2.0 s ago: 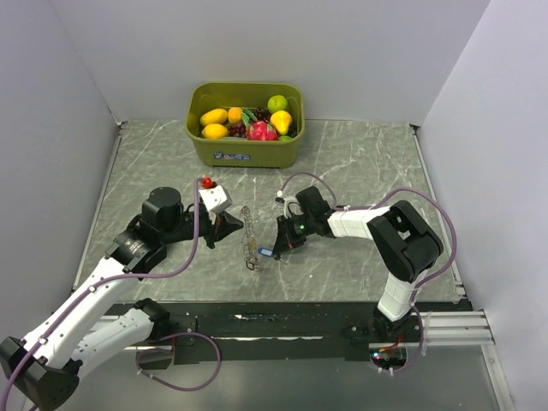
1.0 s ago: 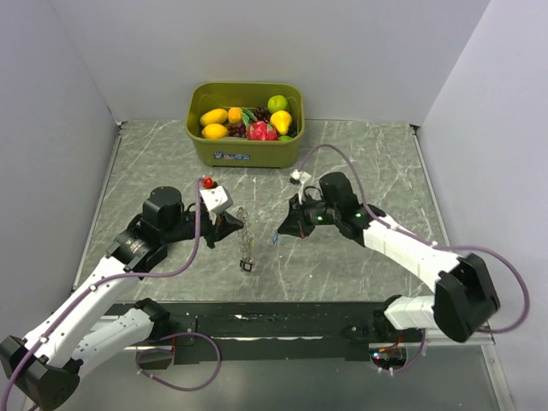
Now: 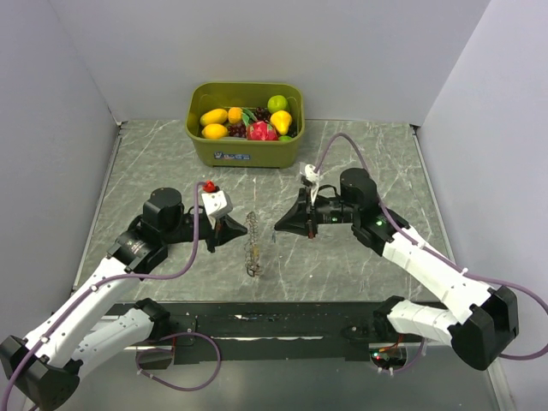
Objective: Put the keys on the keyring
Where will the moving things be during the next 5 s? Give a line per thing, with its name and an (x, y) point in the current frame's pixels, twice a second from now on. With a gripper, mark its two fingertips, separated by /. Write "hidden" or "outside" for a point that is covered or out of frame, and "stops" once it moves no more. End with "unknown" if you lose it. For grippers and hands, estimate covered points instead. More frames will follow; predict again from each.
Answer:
large metal keyring with tagged keys: (252, 241) (251, 241) (252, 241) (252, 241) (252, 241) (249, 239) (228, 226) (201, 209) (206, 211) (204, 214) (212, 217)
key with blue tag: (274, 234) (265, 235) (259, 235) (254, 237) (249, 246) (245, 252) (245, 251) (245, 254) (246, 254) (258, 249) (273, 228)
robot's left gripper: (247, 231)/(247, 231) (247, 231)/(247, 231) (248, 231)/(248, 231) (248, 231)/(248, 231) (248, 231)/(248, 231) (248, 229)/(248, 229) (223, 212)/(223, 212) (196, 196)/(196, 196) (196, 196)/(196, 196) (198, 197)/(198, 197) (210, 203)/(210, 203)
robot's right gripper: (274, 227)/(274, 227) (256, 232)/(256, 232) (254, 227)/(254, 227) (254, 224)/(254, 224) (255, 225)/(255, 225) (258, 224)/(258, 224) (256, 241)/(266, 230) (239, 247)/(252, 236) (242, 247)/(250, 241) (249, 247)/(249, 247) (267, 221)/(267, 221)

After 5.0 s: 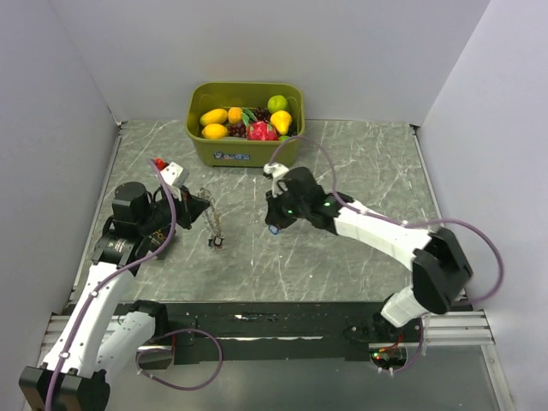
large metal keyring with tagged keys: (211, 216) (241, 230) (245, 234) (246, 235) (246, 238) (248, 241) (245, 237) (246, 237) (247, 237) (254, 238) (260, 239)
key with blue tag: (273, 229) (274, 221) (263, 228) (255, 233) (255, 232) (255, 230) (253, 229) (253, 228) (253, 232) (259, 236) (266, 239)
robot's left gripper: (209, 203)/(209, 203) (234, 216)/(234, 216) (241, 222)/(241, 222) (243, 224)/(243, 224) (244, 225)/(244, 225) (246, 227)/(246, 227) (244, 226)/(244, 226) (244, 224)/(244, 224) (244, 223)/(244, 223) (248, 225)/(248, 225) (262, 231)/(262, 231)
robot's right gripper: (266, 222)/(266, 222) (269, 214)/(269, 214) (258, 219)/(258, 219) (248, 228)/(248, 228) (248, 225)/(248, 225) (249, 222)/(249, 222) (249, 221)/(249, 221) (249, 219)/(249, 219) (250, 225)/(253, 216) (264, 233)/(269, 207) (269, 239)/(266, 215)

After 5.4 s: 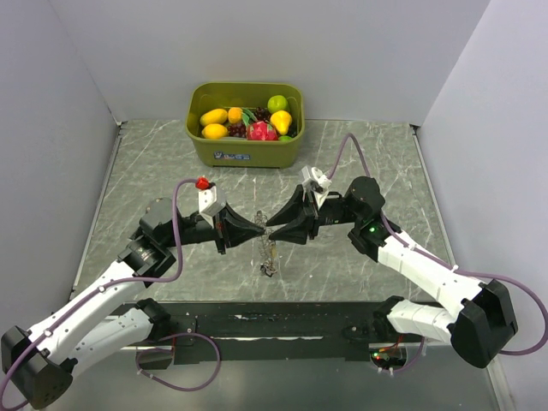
large metal keyring with tagged keys: (265, 241) (266, 241) (268, 241) (273, 241) (274, 241) (276, 241) (277, 241) (279, 240) (279, 238) (276, 238) (267, 231)
key with blue tag: (271, 242) (274, 242) (277, 242) (281, 241) (280, 240) (283, 237) (281, 239) (281, 237) (282, 232) (280, 232) (279, 236)
robot's left gripper: (264, 230)/(264, 230) (264, 231)/(264, 231) (260, 212)/(264, 231) (263, 213)/(267, 230) (270, 220)/(272, 233) (273, 228)/(273, 228) (271, 227)/(271, 227) (270, 228)/(270, 228) (270, 224)/(270, 224) stops
robot's right gripper: (268, 235)/(266, 223) (265, 230)/(265, 230) (266, 222)/(266, 222) (273, 228)/(273, 228) (273, 228)/(273, 228) (273, 226)/(273, 226) (273, 232)/(272, 214) (277, 227)/(277, 212) (277, 220)/(277, 220) (277, 222)/(277, 222) (279, 226)/(279, 226)

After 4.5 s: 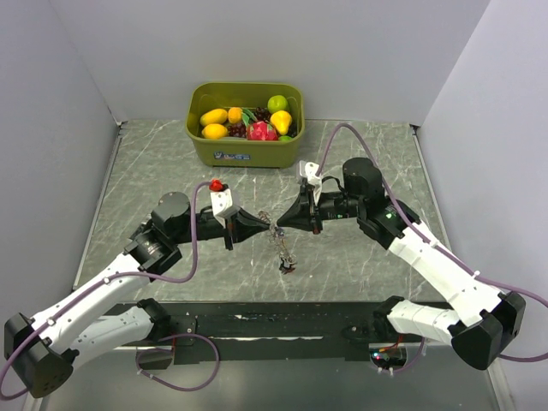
large metal keyring with tagged keys: (277, 239) (267, 231) (271, 235) (273, 237) (275, 239) (275, 238) (276, 244) (278, 245) (279, 243) stops
key with blue tag: (280, 231) (279, 236) (276, 237) (278, 238) (279, 240) (281, 240) (283, 243) (284, 243) (287, 244) (287, 239) (284, 237)
robot's left gripper: (269, 226)/(269, 226) (270, 222)/(270, 222) (271, 223)/(271, 223) (272, 224)/(272, 224) (272, 226)/(272, 226) (267, 209)/(271, 228) (273, 213)/(275, 228) (274, 225)/(275, 237) (278, 230)/(278, 235) (279, 231)/(279, 231) (275, 228)/(275, 228)
robot's right gripper: (277, 222)/(277, 222) (279, 227)/(279, 227) (286, 234)/(290, 208) (277, 228)/(276, 215) (275, 224)/(275, 224) (277, 227)/(277, 227) (280, 231)/(280, 231) (280, 232)/(280, 232) (280, 232)/(280, 232) (279, 231)/(280, 219) (285, 232)/(286, 209)

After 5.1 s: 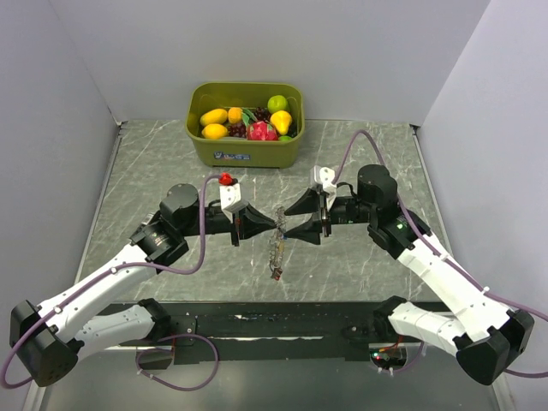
large metal keyring with tagged keys: (278, 240) (275, 235) (275, 237) (274, 236) (274, 233) (271, 232) (271, 233) (272, 233) (276, 232) (290, 220) (302, 208)
key with blue tag: (283, 236) (283, 232) (284, 233) (284, 233) (282, 234) (279, 228) (277, 227) (279, 228) (283, 228) (296, 217) (307, 212)
robot's left gripper: (276, 224)/(276, 224) (276, 223)/(276, 223) (276, 220)/(276, 220) (274, 219)/(274, 219) (274, 221)/(274, 221) (271, 218)/(271, 218) (269, 219)/(269, 219) (271, 219)/(271, 219) (276, 220)/(276, 220) (293, 204)/(293, 204) (304, 199)/(304, 199)
robot's right gripper: (284, 233)/(284, 213) (282, 229)/(282, 222) (281, 226)/(281, 226) (281, 227)/(281, 227) (280, 229)/(280, 229) (288, 237)/(294, 209) (289, 240)/(296, 207) (289, 240)/(296, 208) (288, 240)/(296, 208) (290, 239)/(299, 208) (298, 227)/(315, 198)

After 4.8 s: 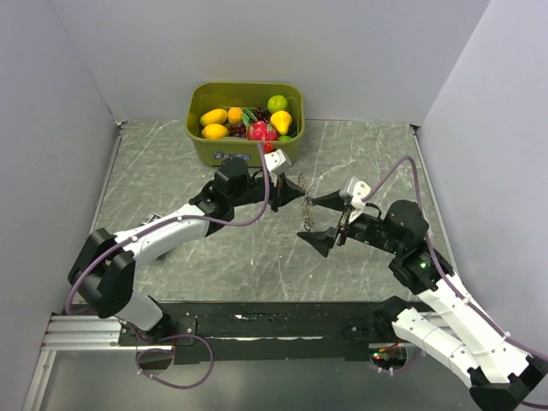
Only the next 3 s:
large metal keyring with tagged keys: (306, 202) (297, 217) (289, 230) (283, 235) stops
key with blue tag: (311, 201) (301, 229) (288, 247) (274, 238) stops
robot's left gripper: (304, 193)/(304, 193) (293, 223)/(293, 223) (277, 231)/(277, 231) (260, 223)/(272, 233) (244, 202)/(266, 215) (230, 200)/(250, 202) unknown
robot's right gripper: (297, 231)/(312, 201) (296, 227)/(312, 200) (291, 227)/(306, 201) (287, 229)/(302, 203) (285, 228)/(299, 204) (285, 225)/(300, 202) unknown

